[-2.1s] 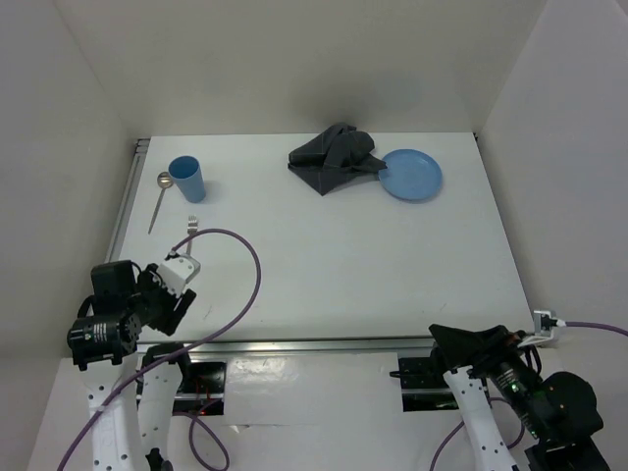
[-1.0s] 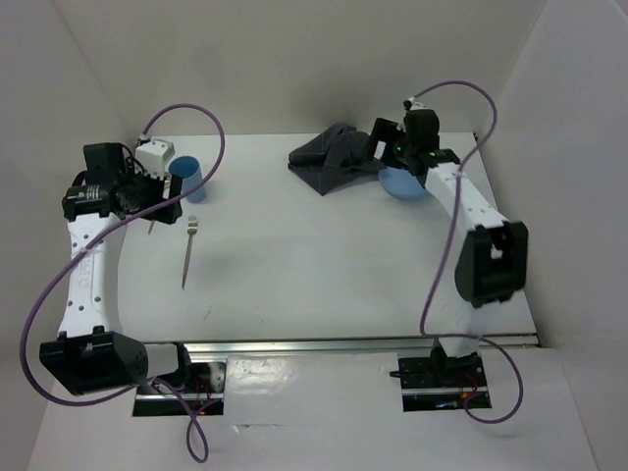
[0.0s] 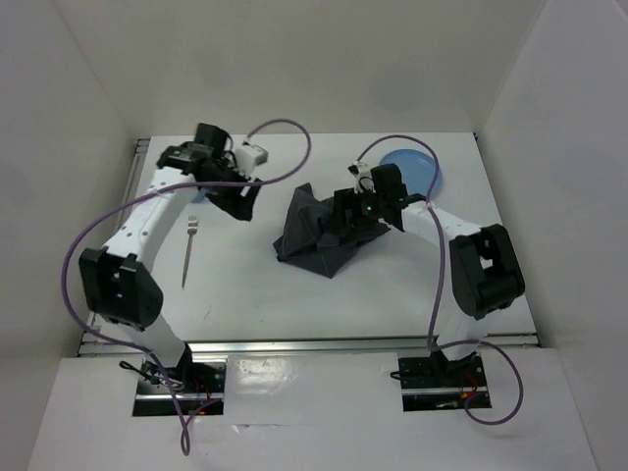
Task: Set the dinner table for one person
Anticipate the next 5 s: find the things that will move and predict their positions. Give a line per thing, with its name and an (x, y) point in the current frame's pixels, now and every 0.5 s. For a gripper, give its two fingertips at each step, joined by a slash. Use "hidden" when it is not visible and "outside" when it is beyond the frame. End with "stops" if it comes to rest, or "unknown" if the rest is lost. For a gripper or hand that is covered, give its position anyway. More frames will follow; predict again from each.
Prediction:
dark checked cloth placemat: (325, 232) (320, 233) (319, 235) (324, 228) (317, 225) (312, 226) (308, 227) (308, 227) (307, 226) (301, 225) (288, 224)
robot's left gripper: (233, 206)/(251, 218) (270, 224)/(286, 235) (290, 249)/(290, 249) (258, 218)/(258, 218) (231, 228)/(231, 228) (222, 209)/(239, 221) (202, 233)/(224, 241) (215, 256)/(233, 262) (220, 262)/(230, 265) (214, 250)/(214, 250) (177, 221)/(177, 221)
robot's right gripper: (328, 226)/(349, 221) (353, 240)/(379, 249) (341, 240)/(363, 254) (367, 223)/(367, 223) (390, 202)/(390, 202) (379, 186)/(402, 192) (380, 217)/(409, 227) (354, 268)/(381, 275) (355, 264)/(365, 267) (370, 235)/(370, 235) (386, 224)/(386, 224)

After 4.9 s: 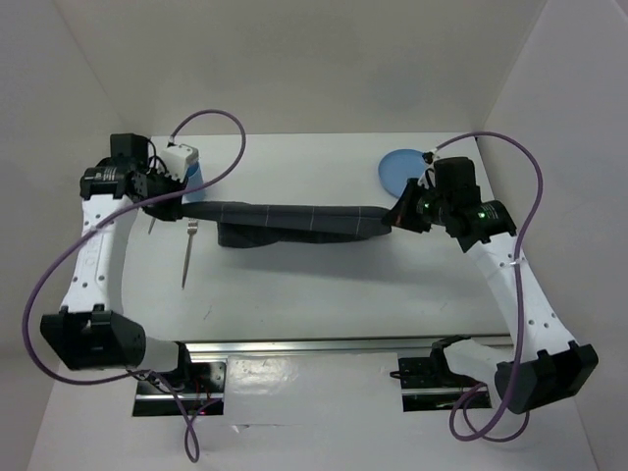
dark checked cloth placemat: (289, 222) (282, 235) (288, 152) (294, 195) (291, 216) (288, 234) (288, 238) (301, 239) (299, 240) (301, 246) (304, 247)
robot's left gripper: (181, 215)/(181, 215) (170, 178)/(170, 178) (197, 136)/(197, 136) (202, 219)/(202, 219) (202, 279)/(204, 279) (165, 267)/(180, 274) (193, 253)/(206, 261) (227, 252)/(238, 257) (222, 256)/(233, 261) (222, 262)/(233, 267) (226, 266)/(237, 270)
robot's right gripper: (385, 219)/(385, 219) (379, 184)/(379, 184) (380, 115)/(380, 115) (377, 209)/(377, 209) (384, 270)/(391, 274) (362, 250)/(381, 257) (371, 250)/(371, 250) (386, 248)/(397, 251) (370, 238)/(370, 239) (373, 256)/(373, 256) (375, 249)/(375, 249)

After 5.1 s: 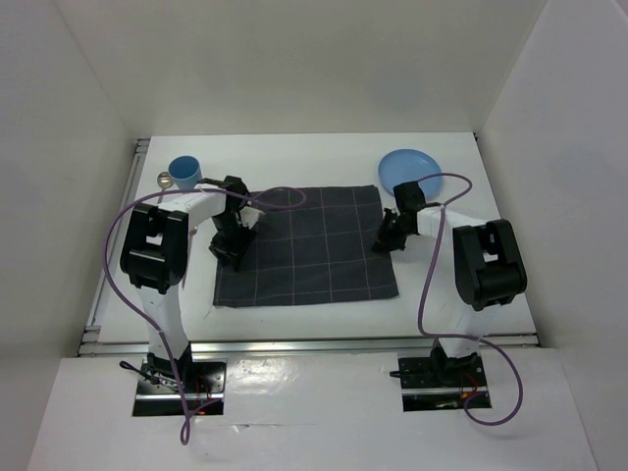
blue plate: (410, 175) (410, 175) (410, 175) (407, 168) (362, 178) (304, 206) (303, 230) (302, 250) (302, 257) stops
robot's left gripper: (227, 266)/(238, 270) (231, 242)/(242, 247) (223, 229)/(236, 235) (214, 236)/(227, 243) (200, 231)/(214, 235) (170, 224)/(186, 225) (171, 222)/(187, 223) (170, 222)/(186, 224) (166, 190)/(182, 192) (165, 164)/(180, 164) (184, 185)/(184, 185)
robot's right gripper: (375, 249)/(375, 249) (378, 226)/(392, 232) (426, 187)/(441, 211) (427, 187)/(428, 191) (422, 193)/(422, 193) (337, 210)/(337, 210) (331, 257)/(331, 257) (330, 254)/(338, 254) (329, 240)/(349, 240) (327, 223)/(348, 224) (327, 221)/(348, 222)

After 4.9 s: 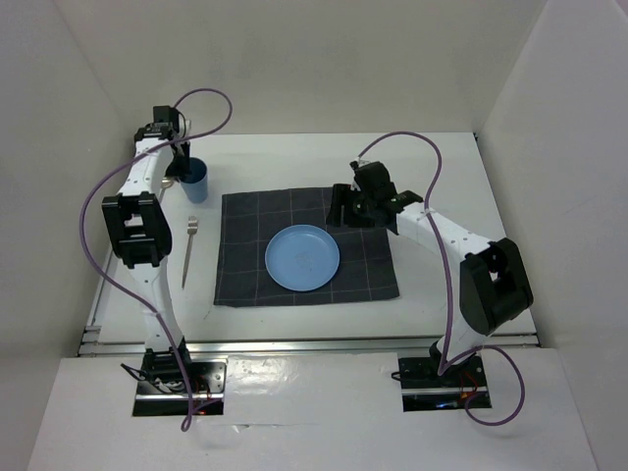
blue cup: (193, 180) (202, 172) (243, 185) (259, 196) (284, 195) (347, 182) (358, 195) stops
metal fork: (188, 250) (188, 250) (188, 250) (188, 250) (188, 250) (188, 250) (188, 250) (188, 250) (189, 251) (194, 246) (211, 227)
robot's left gripper: (182, 181)/(182, 181) (191, 173)/(191, 173) (232, 182)/(232, 182) (248, 190)/(248, 190) (230, 161)/(251, 169) (188, 197)/(210, 203) (195, 203)/(216, 209) (185, 231)/(205, 239) (177, 253)/(195, 260) (192, 260)/(192, 260) (220, 225)/(220, 225)
robot's right gripper: (327, 222)/(348, 223) (298, 198)/(318, 198) (247, 177)/(269, 175) (265, 186)/(266, 186) (292, 191)/(295, 191) (364, 177)/(367, 177) (369, 189)/(374, 190) (357, 182)/(387, 184) (367, 153)/(401, 156) (378, 149)/(414, 151) (381, 156)/(417, 158)

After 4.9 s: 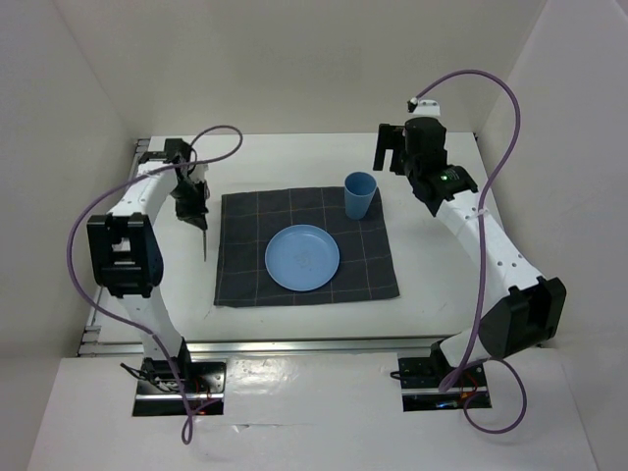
metal fork: (204, 222) (237, 247) (241, 250) stops
metal spoon: hidden (160, 199) (160, 199) (160, 199) (160, 199) (160, 199) (160, 199) (158, 200) (168, 212) (178, 206) (195, 203)
robot's left gripper: (207, 228)/(207, 228) (240, 252)/(240, 252) (242, 258)/(242, 258) (234, 255)/(252, 254) (173, 181)/(198, 182) (160, 196)/(182, 195) (151, 212)/(172, 209) (158, 203)/(158, 203) (172, 216)/(172, 216) (176, 201)/(176, 201) (208, 207)/(208, 207)
robot's right gripper: (380, 154)/(416, 156) (382, 158)/(418, 160) (384, 160)/(420, 162) (384, 160)/(420, 162) (356, 167)/(390, 168) (332, 159)/(365, 158) (320, 163)/(354, 163) (323, 144)/(358, 146) (313, 160)/(347, 157) (261, 216)/(284, 213) (208, 223)/(222, 220)

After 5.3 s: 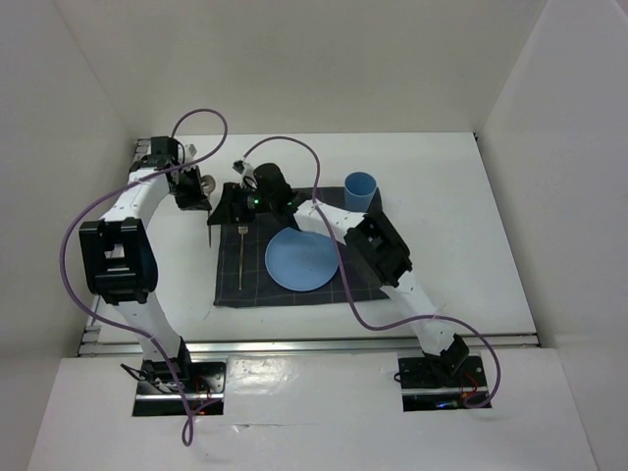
metal spoon: (208, 207) (214, 203) (230, 202) (257, 204) (290, 213) (326, 230) (357, 250) (367, 258) (364, 254) (363, 250) (362, 246)
robot's left gripper: (211, 207)/(211, 207) (216, 205)/(216, 205) (211, 202)/(216, 200) (190, 198)/(199, 196) (189, 206)/(198, 205) (181, 216)/(190, 216) (184, 220)/(192, 220) stops
robot's right gripper: (207, 224)/(220, 223) (212, 228)/(214, 229) (219, 228)/(220, 229) (257, 225)/(257, 225) (292, 237)/(293, 238) (325, 255)/(326, 255) (362, 275)/(363, 276) (363, 277)/(363, 278) (361, 273)/(361, 274) (360, 263)/(360, 264) (359, 261)/(359, 262)

